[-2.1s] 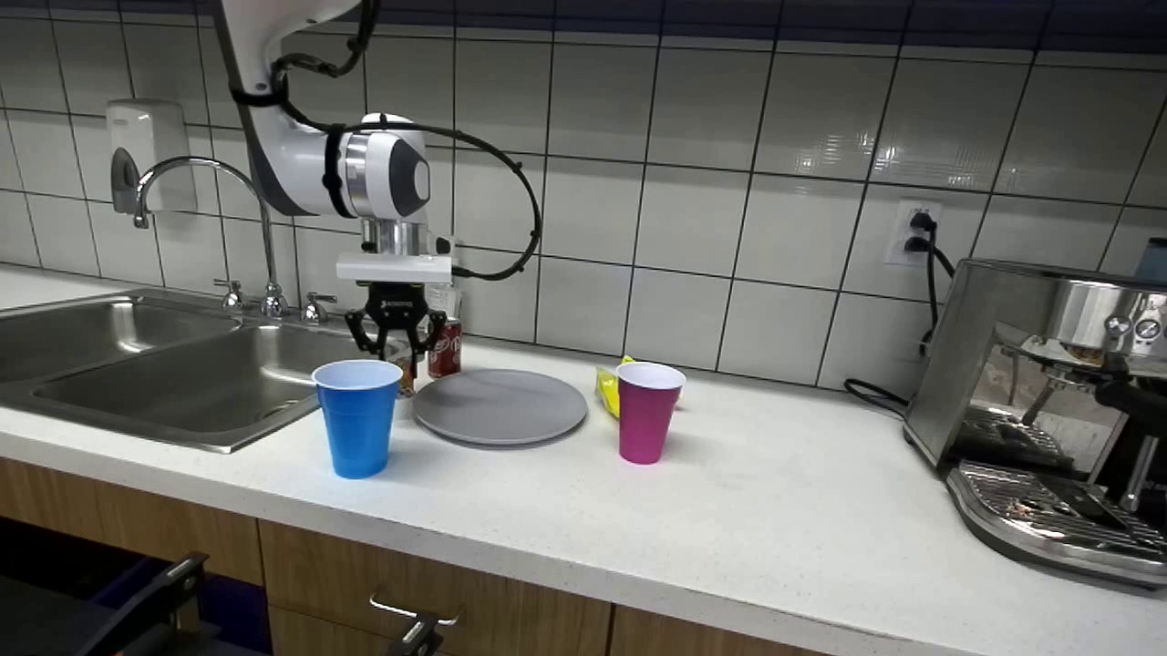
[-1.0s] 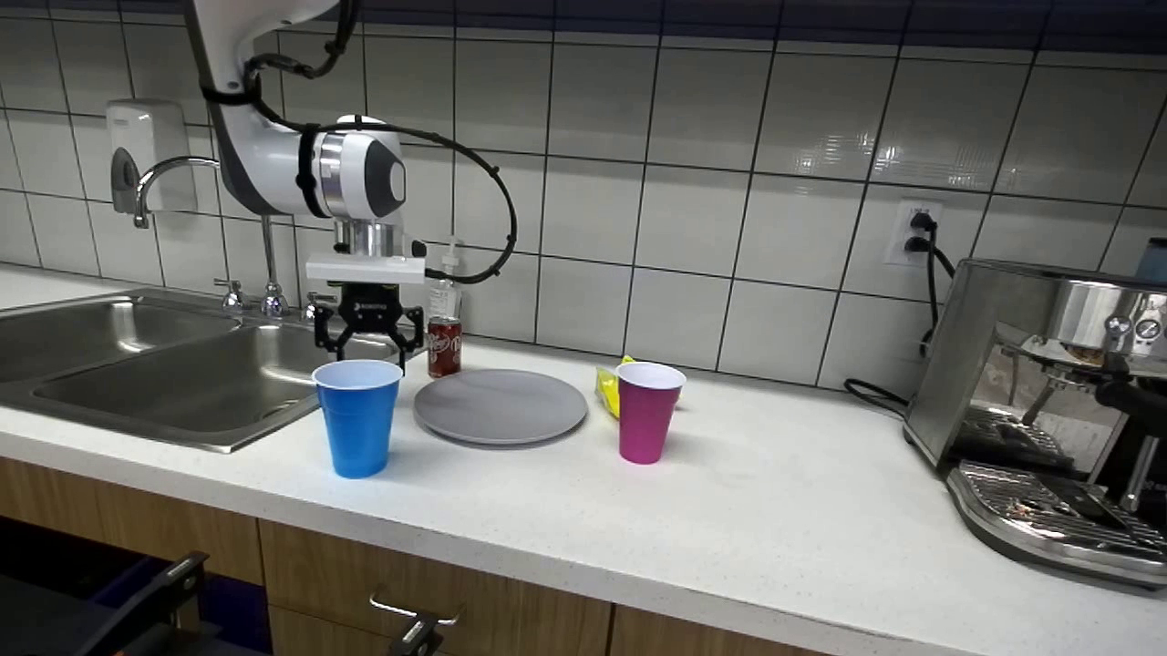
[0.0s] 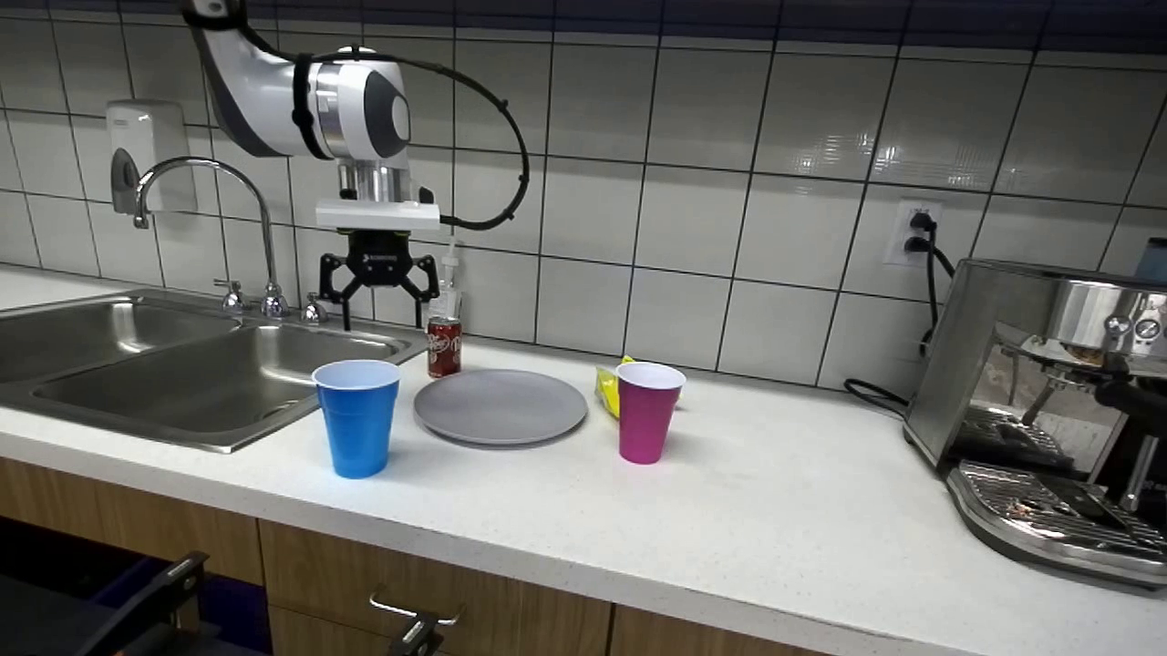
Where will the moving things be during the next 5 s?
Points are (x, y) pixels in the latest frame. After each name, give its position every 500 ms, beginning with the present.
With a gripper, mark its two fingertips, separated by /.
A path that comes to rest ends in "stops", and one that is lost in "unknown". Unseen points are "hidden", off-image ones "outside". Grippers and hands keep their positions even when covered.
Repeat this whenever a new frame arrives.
gripper: (417, 326)/(352, 329) (413, 320)/(347, 324) (415, 321)/(349, 325) (418, 321)/(352, 326) (401, 315)/(334, 318) (387, 317)/(318, 320) (382, 319)/(311, 322) (381, 319)/(311, 322) (374, 326)/(302, 328) (353, 335)/(279, 335) (347, 350)/(272, 349)

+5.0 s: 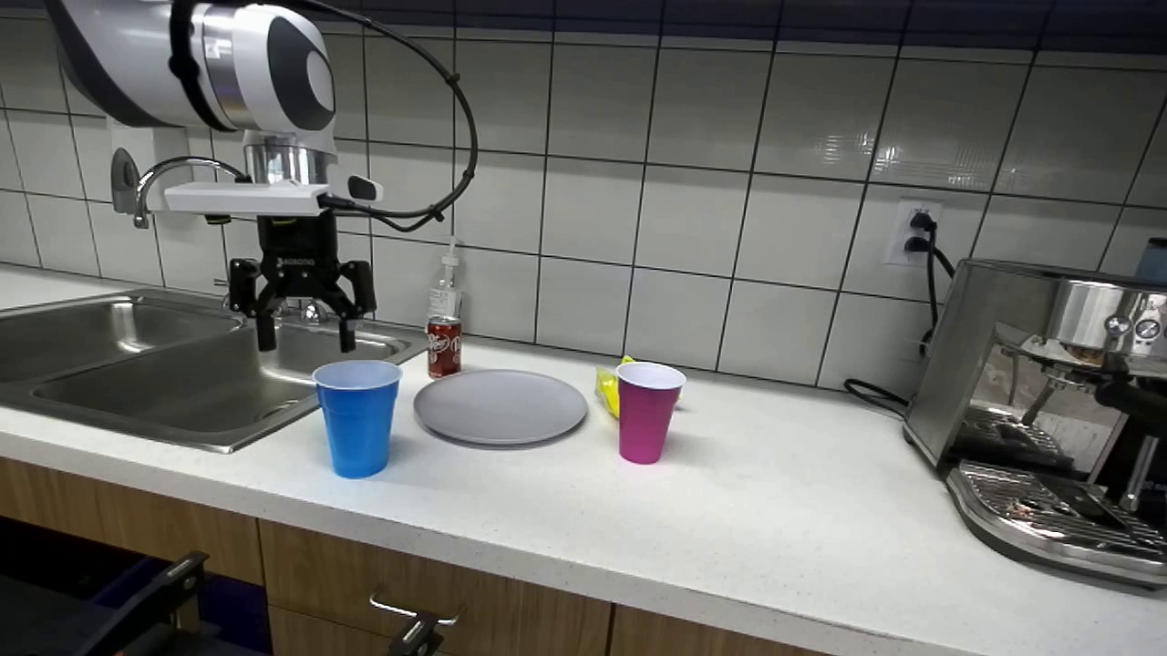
blue plastic cup: (357, 415) (357, 415) (354, 415) (342, 413) (335, 409) (343, 393) (374, 367) (417, 351) (440, 356) (447, 363) (452, 371)
gripper: (347, 350)/(272, 349) (342, 372)/(265, 372) (329, 390)/(267, 390) (302, 396)/(287, 396) (299, 389)/(295, 389) (306, 371)/(302, 371) (344, 345)/(340, 346) (387, 334)/(384, 334) (413, 341)/(410, 342) (423, 343)/(419, 343) (431, 346)/(428, 347)

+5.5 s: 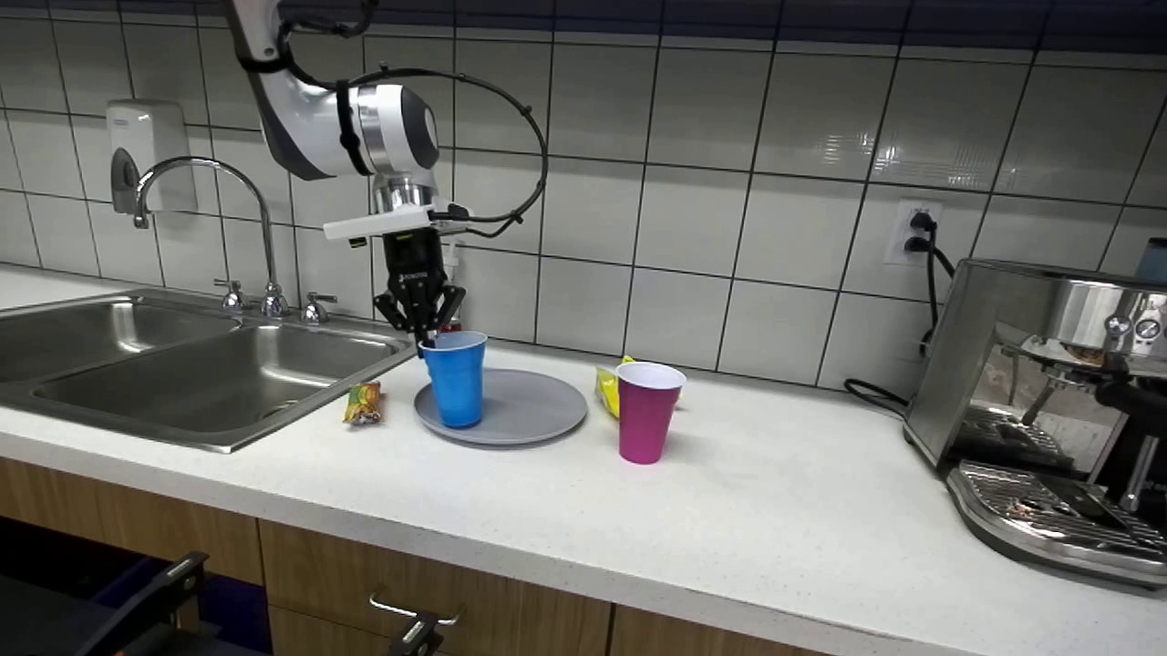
gripper: (430, 358)/(427, 359) (431, 358)/(426, 359) (447, 352)/(410, 356) (456, 329)/(399, 336) (472, 311)/(416, 317) (510, 312)/(454, 316) (550, 306)/(493, 309) (550, 306)/(493, 309) (553, 315)/(496, 317) (580, 322)/(525, 321) (616, 337)/(564, 333)

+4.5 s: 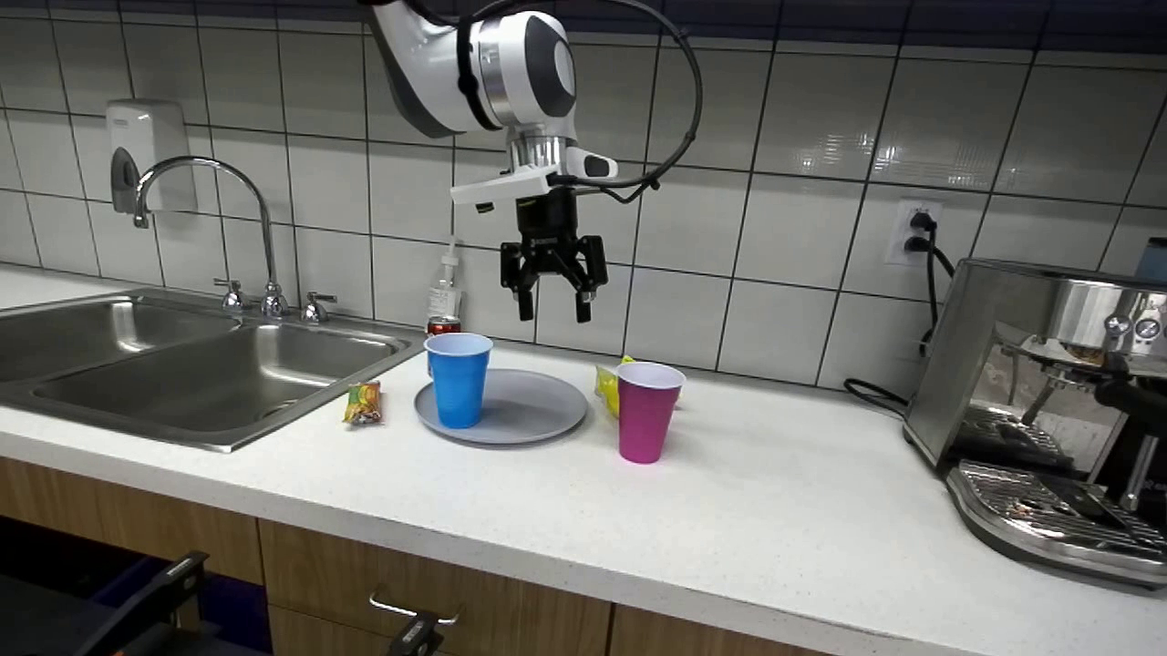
magenta plastic cup: (645, 410) (645, 410) (645, 410) (645, 410) (645, 410) (645, 410) (645, 410) (645, 410) (642, 406) (645, 403) (645, 386)
gripper: (582, 322)/(527, 322) (618, 338)/(566, 334) (641, 351)/(591, 345) (651, 361)/(602, 354) (658, 364)/(609, 357) (658, 365)/(608, 358) (647, 370)/(598, 364) (641, 377)/(595, 370) (630, 383)/(611, 379) (629, 380)/(626, 379) (630, 361)/(628, 361)

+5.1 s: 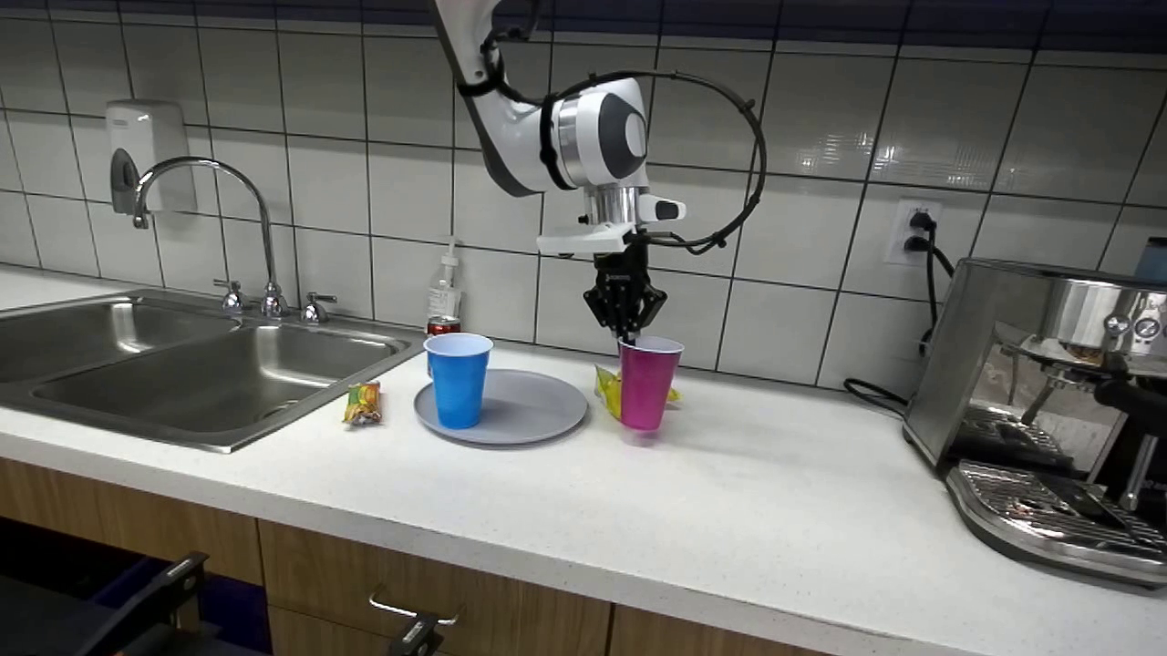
magenta plastic cup: (645, 381) (621, 372) (596, 363) (570, 358) (553, 359) (546, 364) stops
gripper: (629, 357)/(627, 357) (611, 349)/(608, 349) (580, 340)/(577, 340) (551, 336)/(548, 336) (534, 336)/(531, 336) (529, 340)/(527, 340) (530, 343)/(524, 343) (543, 341)/(510, 339) (552, 329)/(505, 325) (562, 319)/(514, 313) (568, 317)/(514, 313)

